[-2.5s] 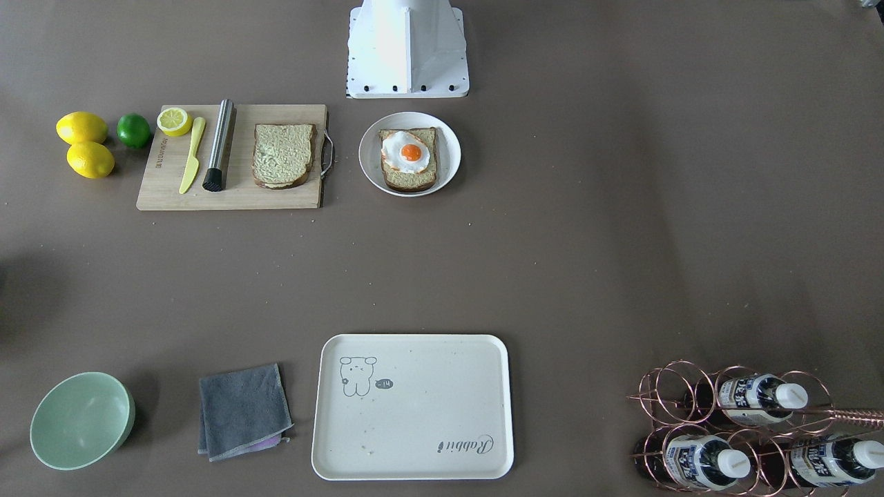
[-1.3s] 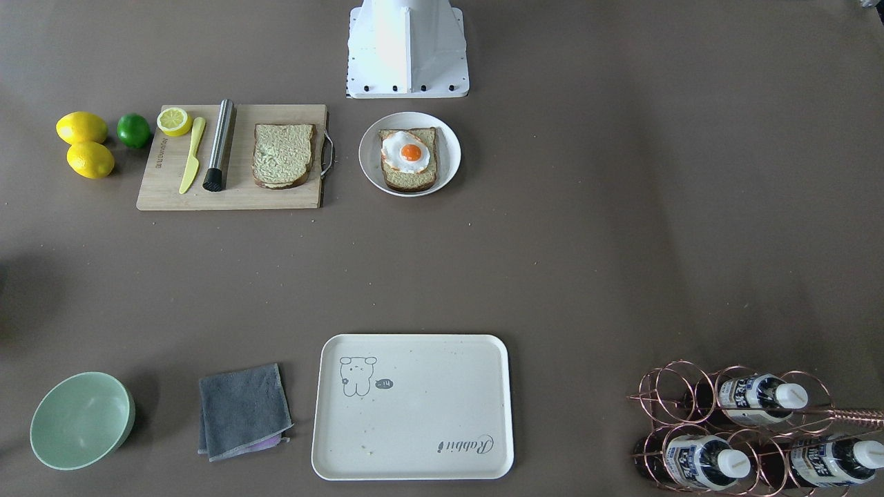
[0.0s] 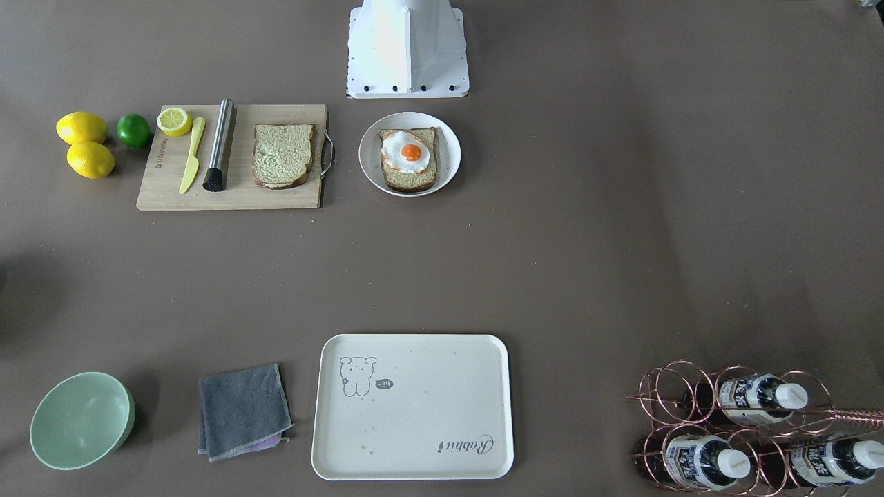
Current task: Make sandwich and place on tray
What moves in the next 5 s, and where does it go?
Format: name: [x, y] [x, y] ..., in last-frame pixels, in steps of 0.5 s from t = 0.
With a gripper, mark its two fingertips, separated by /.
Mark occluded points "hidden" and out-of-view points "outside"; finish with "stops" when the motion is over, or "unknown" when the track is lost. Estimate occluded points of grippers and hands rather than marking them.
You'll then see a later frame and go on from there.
robot's left gripper: outside outside outside [877, 253]/[818, 234] [739, 244]/[689, 233] [613, 222]/[568, 212] [556, 196]/[512, 185] [548, 192]/[505, 181] stops
robot's right gripper: outside outside outside outside [64, 210]/[7, 226] [169, 184]/[120, 193] [223, 145]/[177, 151] [265, 130]/[228, 133] [271, 136]/[245, 138] [274, 139]/[251, 143] [269, 138]/[265, 139]

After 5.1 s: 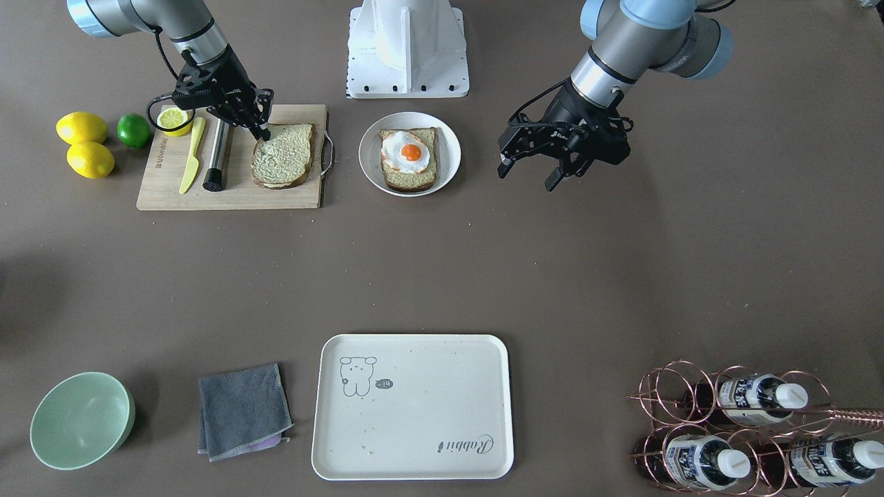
plain bread slice: [283, 155] [285, 148] [308, 142] [351, 136] [385, 134] [405, 138] [417, 143] [411, 150] stops
robot's left gripper: [546, 188]/[502, 176] [546, 188]/[502, 175] [547, 189]/[503, 177] [547, 190]/[503, 177] [547, 190]/[503, 177] [545, 189]/[501, 177] [545, 189]/[501, 177] [545, 189]/[501, 177] [541, 187]/[498, 174] [523, 177]/[481, 166] [499, 158]/[459, 148]
robot's right gripper: [269, 138]/[265, 138] [267, 126]/[263, 127] [284, 119]/[282, 119] [354, 112]/[352, 113] [392, 115]/[390, 115] [397, 122]/[395, 123] [392, 131]/[390, 132] [387, 133]/[381, 135] [369, 145]/[330, 153] [285, 188]/[232, 192] [155, 213]/[90, 218]

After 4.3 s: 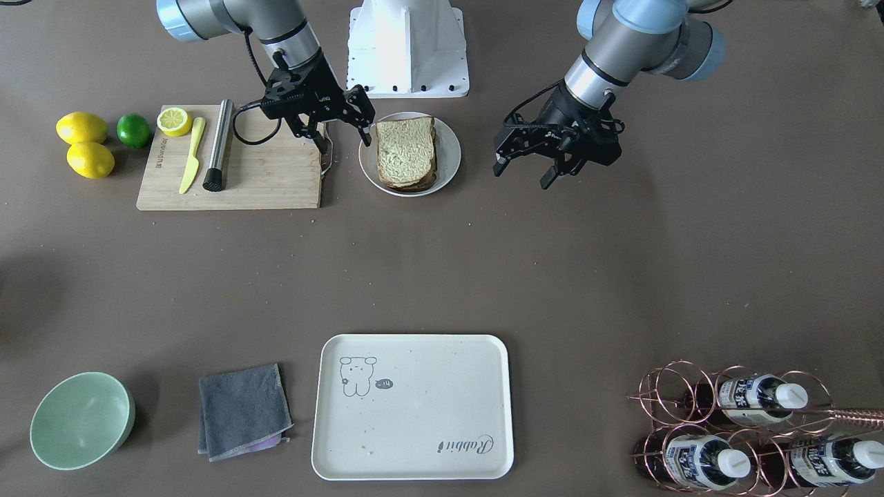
plain bread slice: [405, 150] [405, 150] [405, 150] [405, 150] [405, 150] [403, 179] [401, 214] [399, 248] [396, 268] [396, 304] [397, 350]
round white plate: [409, 153] [409, 153] [409, 153] [409, 153] [409, 153] [408, 182] [407, 216] [406, 251] [404, 268] [405, 304] [406, 350]
browned bread slice: [409, 159] [409, 159] [409, 159] [409, 159] [409, 159] [408, 187] [406, 221] [405, 255] [402, 274] [401, 309] [403, 354]
robot's left gripper: [531, 182]/[488, 170] [508, 166]/[467, 156] [486, 147]/[449, 139] [473, 147]/[453, 143] [466, 152]/[447, 148] [458, 159]/[457, 159] [462, 190]/[461, 189] [463, 256]/[462, 256] [460, 338]/[458, 338] [474, 393]/[473, 393] [465, 392]/[452, 392]
robot's right gripper: [323, 170]/[275, 175] [206, 209]/[144, 214] [79, 209]/[9, 216] [39, 206]/outside [37, 206]/outside [36, 207]/outside [29, 212]/outside [28, 207]/outside [25, 203]/outside [20, 205]/outside [19, 207]/outside

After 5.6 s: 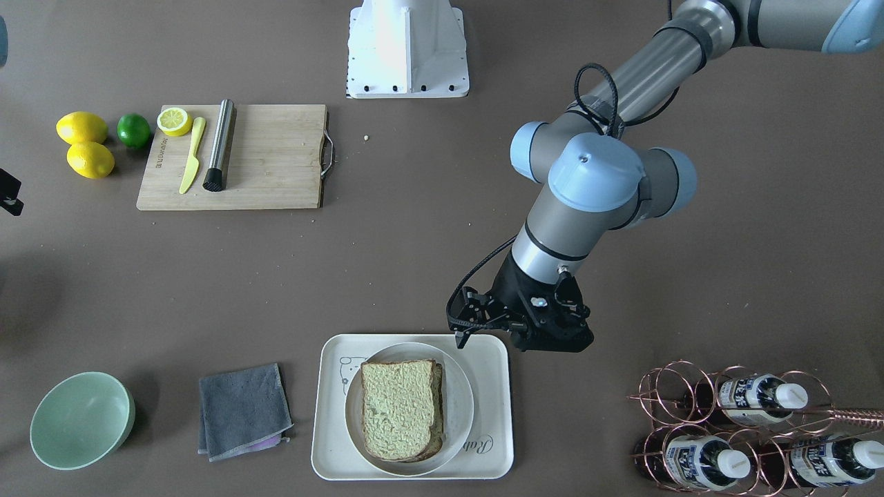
robot's left gripper: [519, 347]/[462, 343] [618, 246]/[563, 234] [801, 207]/[743, 188] outside/[878, 174] outside outside outside outside outside stops
robot's right gripper: [18, 210]/outside [8, 209]/outside outside outside stops

